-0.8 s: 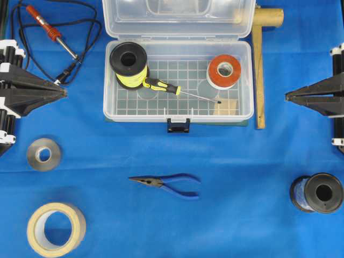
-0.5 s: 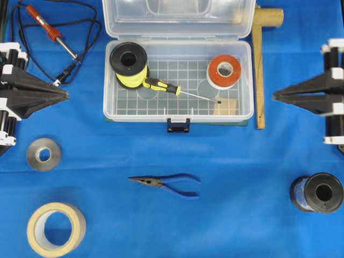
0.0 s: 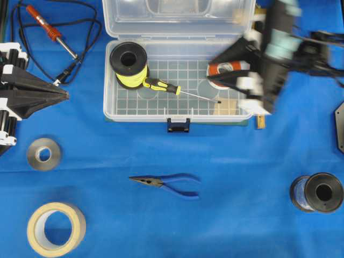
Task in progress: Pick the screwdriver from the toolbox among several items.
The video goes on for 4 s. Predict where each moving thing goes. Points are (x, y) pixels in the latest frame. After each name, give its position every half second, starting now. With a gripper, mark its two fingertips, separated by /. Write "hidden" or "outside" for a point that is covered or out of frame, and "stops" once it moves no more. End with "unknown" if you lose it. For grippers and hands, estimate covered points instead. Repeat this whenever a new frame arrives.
yellow and black screwdriver: (180, 91) (180, 91) (179, 92) (179, 90) (176, 112) (170, 154) (167, 168) stops
right gripper: (210, 63)/(209, 78) (173, 73)/(170, 87) (157, 81)/(154, 92) (157, 79)/(154, 89) (155, 101)/(152, 111) (149, 146)/(147, 155) (144, 160)/(143, 170) (144, 158)/(142, 171) (199, 114)/(196, 148)

